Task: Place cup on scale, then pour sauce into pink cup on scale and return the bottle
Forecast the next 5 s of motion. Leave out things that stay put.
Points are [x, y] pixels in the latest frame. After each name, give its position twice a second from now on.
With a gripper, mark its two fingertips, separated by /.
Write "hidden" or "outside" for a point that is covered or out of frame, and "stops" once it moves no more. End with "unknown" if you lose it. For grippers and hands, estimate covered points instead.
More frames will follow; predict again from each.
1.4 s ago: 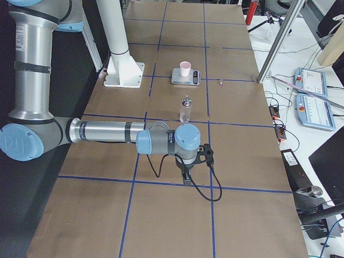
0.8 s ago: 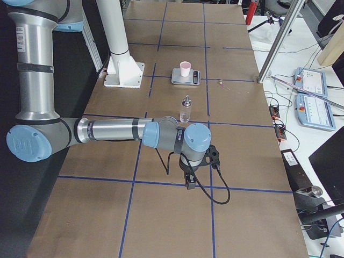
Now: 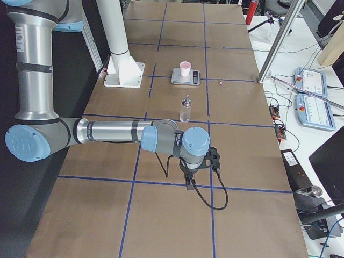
robot's left gripper: outside/[192, 1] outside outside outside stops

